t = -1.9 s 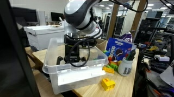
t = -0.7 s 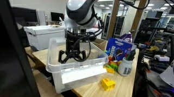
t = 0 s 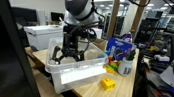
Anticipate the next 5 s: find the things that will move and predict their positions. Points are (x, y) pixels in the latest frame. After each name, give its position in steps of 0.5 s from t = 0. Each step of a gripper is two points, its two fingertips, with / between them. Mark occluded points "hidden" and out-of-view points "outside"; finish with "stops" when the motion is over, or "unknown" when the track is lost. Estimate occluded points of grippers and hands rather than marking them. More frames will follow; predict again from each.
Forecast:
clear plastic bin: (75, 64) (75, 64) (76, 65) (76, 65) (76, 67) (75, 69) (74, 69) (72, 70) (71, 70) (72, 69) (73, 68)
gripper: (77, 71)/(59, 71) (82, 78)/(63, 79) (84, 81)/(65, 83) (84, 82)/(65, 84) (85, 85)/(65, 88) (85, 87)/(67, 94) (84, 86)/(67, 95) (83, 81)/(66, 90) (81, 76)/(65, 84) (81, 70)/(67, 78) (82, 64)/(70, 71)

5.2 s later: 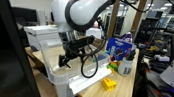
small white toy brick: (68, 67) (66, 67) (66, 67) (66, 67) (66, 67) (66, 67) (67, 66) (69, 67) (72, 58) (75, 44) (77, 29)
gripper: (82, 64)/(70, 70) (81, 61)/(69, 67) (80, 57)/(67, 63) (77, 59)/(63, 64) (78, 64)/(64, 69) (76, 65)/(62, 69) (74, 66)/(64, 68) (72, 67)/(66, 69) (73, 63)/(67, 65) (72, 43)/(67, 44) (80, 30)/(75, 32)

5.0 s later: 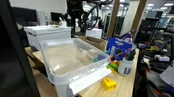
small white toy brick: (77, 29) (88, 35) (93, 41) (98, 47) (99, 48) (99, 48) (98, 48) (97, 49) (97, 50) stops
gripper: (80, 30)/(75, 32) (91, 35)/(86, 36) (95, 44)/(91, 45) (99, 48)/(95, 49) (99, 50)/(95, 50) (99, 49)/(95, 50) (98, 49)/(94, 49) (98, 50)/(94, 50) (97, 51)/(93, 52) (98, 51)/(93, 52) (100, 50)/(91, 52)

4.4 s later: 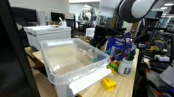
clear plastic bin: (73, 68) (72, 68) (70, 68) (70, 68) (70, 68) (70, 68) (70, 68) (71, 68) (73, 68) (74, 66) (71, 63)
gripper: (97, 51)/(93, 52) (99, 51)/(92, 52) (99, 47)/(89, 49) (97, 38)/(86, 38) (96, 39)/(84, 38) (95, 44)/(85, 44) (93, 49)/(88, 50) (93, 51)/(91, 52) (93, 50)/(92, 51) (93, 48)/(92, 49) (90, 47)/(89, 47)

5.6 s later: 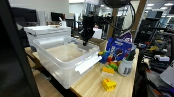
clear plastic bin: (67, 59) (65, 57) (63, 56) (63, 54) stops
gripper: (86, 45)/(85, 45) (83, 44)/(82, 44) (82, 42)/(81, 43) (81, 42)/(80, 42) (82, 42)/(80, 43) (83, 44)/(78, 47) (82, 39)/(74, 42) (81, 32)/(71, 35) (84, 23)/(74, 25) (92, 14)/(83, 16) (103, 12)/(94, 11)

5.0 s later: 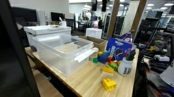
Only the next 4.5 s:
gripper: (103, 12)/(94, 11) (115, 14)/(107, 14) (119, 19)/(111, 19) (120, 20)/(113, 20) (121, 19)/(117, 20) (122, 18)/(121, 17) (126, 15)/(126, 15) (130, 11)/(130, 12) (130, 10)/(131, 10) (130, 10)/(131, 10)

